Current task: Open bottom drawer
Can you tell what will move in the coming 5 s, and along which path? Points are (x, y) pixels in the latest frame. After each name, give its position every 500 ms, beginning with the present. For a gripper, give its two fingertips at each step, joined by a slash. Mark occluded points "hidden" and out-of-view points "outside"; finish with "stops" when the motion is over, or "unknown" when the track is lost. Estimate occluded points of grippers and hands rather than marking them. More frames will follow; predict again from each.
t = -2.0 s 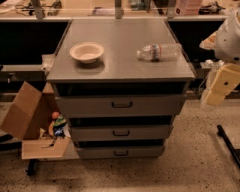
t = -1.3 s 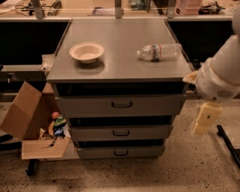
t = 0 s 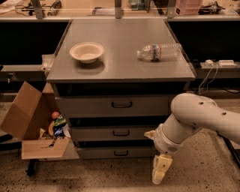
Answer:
robot gripper with yellow fingers: (145, 134)/(156, 183) (143, 137)/(153, 181) (141, 140)/(149, 179) (139, 141)/(147, 179) (138, 143)/(145, 179) (137, 144)/(144, 178) (139, 145)/(145, 178) (139, 145)/(145, 177) (139, 143)/(144, 174) (139, 142)/(144, 171) (139, 143)/(140, 168)

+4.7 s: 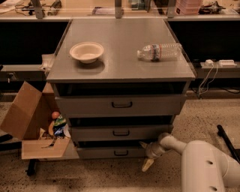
grey drawer with black handle: (121, 150) (121, 151) (121, 152) (121, 156) stops
robot gripper with yellow fingers: (140, 142)/(144, 171) (139, 144)/(140, 165) (138, 147)/(139, 156) (138, 155)/(140, 163) (138, 155)/(140, 163) (138, 151)/(140, 165) (139, 142)/(143, 170) (139, 142)/(143, 171) (138, 144)/(143, 173) (135, 152)/(139, 175) (134, 157)/(136, 173)

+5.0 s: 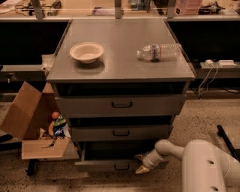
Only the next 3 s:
grey drawer with black handle: (121, 157) (121, 160) (121, 161) (122, 164) stops
robot gripper with yellow fingers: (134, 157)/(136, 173) (135, 164)/(137, 175) (136, 168)/(137, 175) (137, 173)/(138, 180) (136, 174)/(138, 181) (137, 175)/(138, 183) (137, 176)/(138, 185)

